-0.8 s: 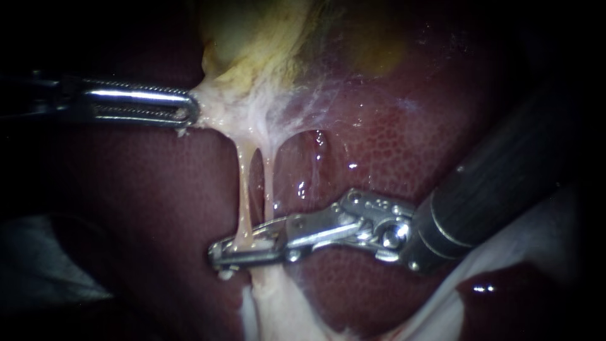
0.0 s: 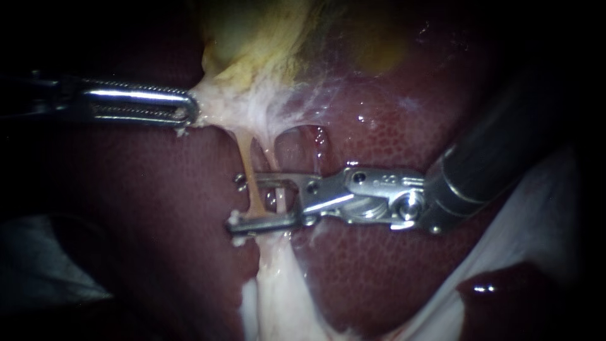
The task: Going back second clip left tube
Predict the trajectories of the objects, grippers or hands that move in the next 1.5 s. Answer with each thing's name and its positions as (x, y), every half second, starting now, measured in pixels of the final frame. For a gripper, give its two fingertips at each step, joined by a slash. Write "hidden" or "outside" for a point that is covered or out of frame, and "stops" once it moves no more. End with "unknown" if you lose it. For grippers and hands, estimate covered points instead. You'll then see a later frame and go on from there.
left gripper: (198, 106)/(196, 117) (195, 103)/(193, 114) (194, 102)/(192, 113) (211, 108)/(209, 118)
right gripper: (237, 180)/(229, 226) (310, 179)/(306, 234) (359, 169)/(357, 227) (375, 164)/(374, 221)

